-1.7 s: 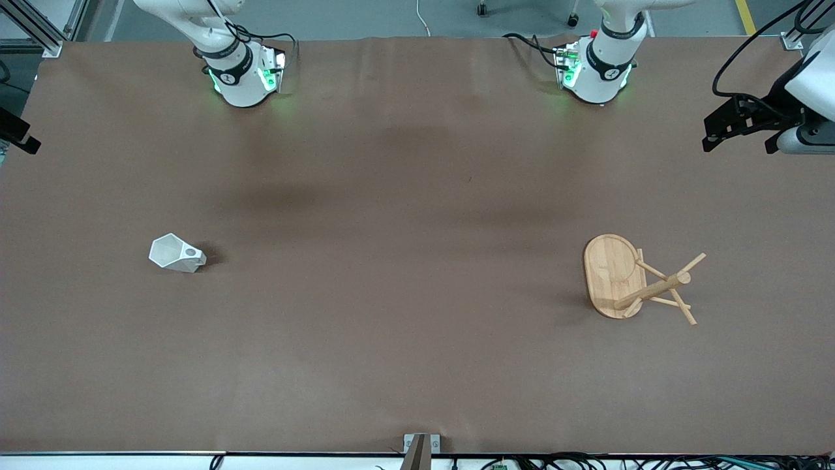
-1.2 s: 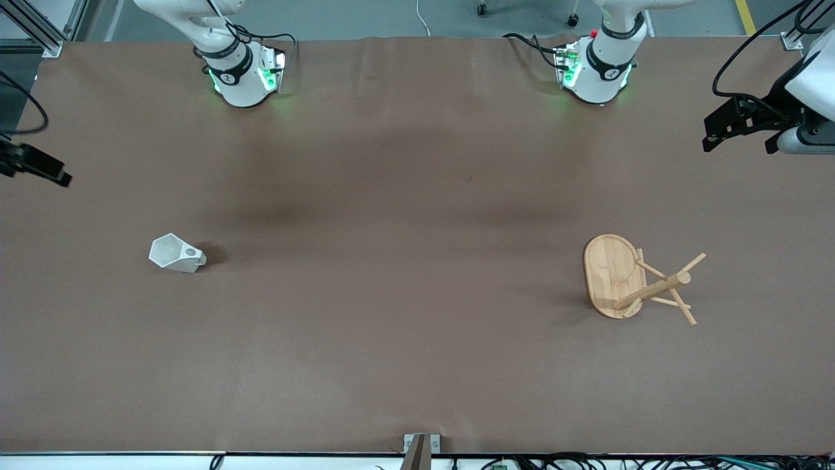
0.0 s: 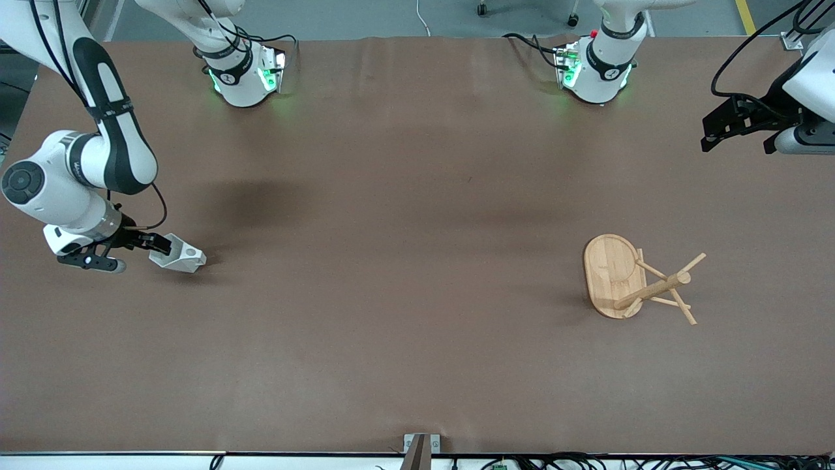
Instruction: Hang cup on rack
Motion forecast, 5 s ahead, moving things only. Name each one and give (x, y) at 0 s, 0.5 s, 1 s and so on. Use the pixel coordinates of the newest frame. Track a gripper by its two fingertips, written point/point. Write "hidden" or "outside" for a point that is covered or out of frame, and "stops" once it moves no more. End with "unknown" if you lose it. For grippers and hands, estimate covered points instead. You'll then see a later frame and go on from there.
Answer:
white faceted cup: (176, 253) (176, 253) (185, 249) (208, 238) (232, 227) (285, 205) (352, 175) (369, 155) stops
robot's left gripper: (705, 148)/(763, 149) (705, 148)/(763, 149) (694, 148)/(751, 151) (608, 176)/(659, 188) (517, 164)/(563, 188) (441, 135)/(482, 168) (397, 125)/(433, 161) (382, 131)/(415, 168) (378, 129)/(404, 170) (375, 131)/(398, 171) (376, 140)/(393, 171)
robot's right gripper: (131, 245)/(164, 250) (148, 251)/(166, 254) (158, 257)/(161, 257) (153, 256)/(155, 255) (193, 238)/(195, 237) (283, 217)/(284, 216) (350, 182)/(351, 181) (370, 163)/(370, 162) stops

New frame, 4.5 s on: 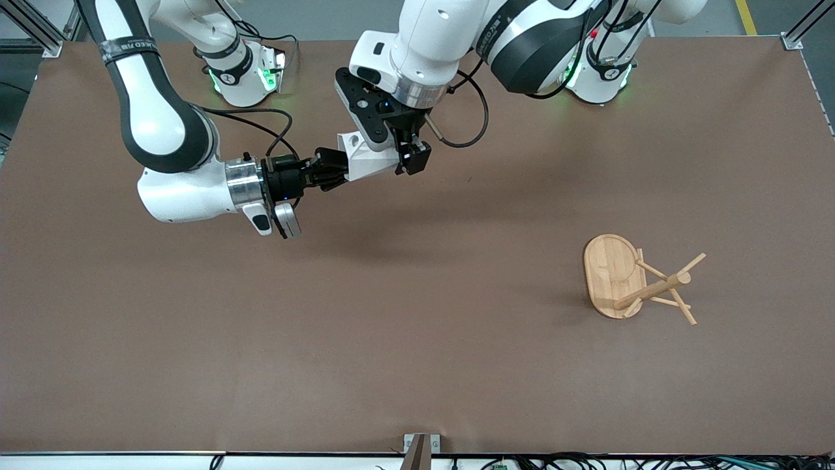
white faceted cup: (370, 154) (370, 159) (369, 163) (370, 169) (384, 184) (434, 214) (508, 243) (546, 250) (583, 246) (593, 252) (600, 260)
robot's left gripper: (375, 131)/(398, 171) (376, 140)/(393, 171) (376, 143)/(393, 174) (381, 151)/(398, 181) (391, 163)/(412, 191) (428, 184)/(460, 203) (493, 215)/(531, 221) (531, 227)/(566, 229) (574, 221)/(607, 228) (590, 232)/(622, 243) (591, 239)/(621, 250)
robot's right gripper: (372, 163)/(372, 161) (371, 165)/(371, 163) (366, 168)/(368, 153) (310, 187)/(319, 164) (183, 207)/(214, 197) (32, 215)/(84, 214) outside/(34, 170) stops

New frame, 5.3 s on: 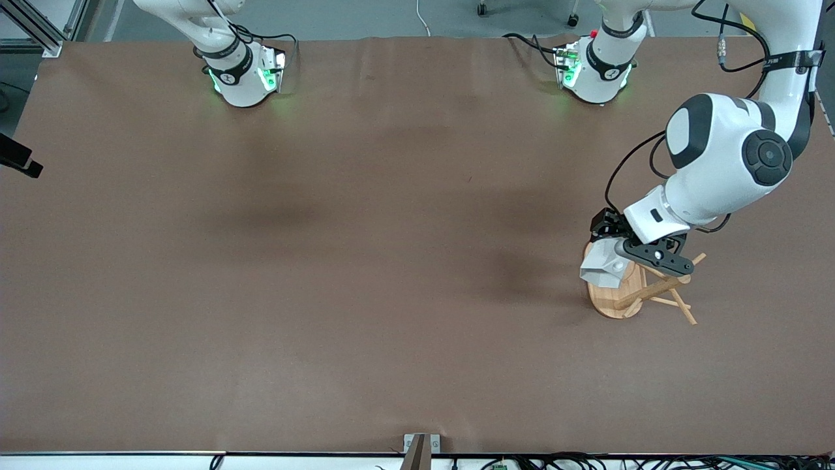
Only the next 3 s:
white faceted cup: (604, 264) (614, 266) (623, 269) (629, 275) (639, 284) stops
robot's left gripper: (595, 240)/(625, 251) (607, 241)/(637, 251) (611, 245)/(641, 254) (609, 245)/(646, 255) (619, 241)/(660, 246) (659, 212)/(708, 213) (691, 172)/(747, 174)

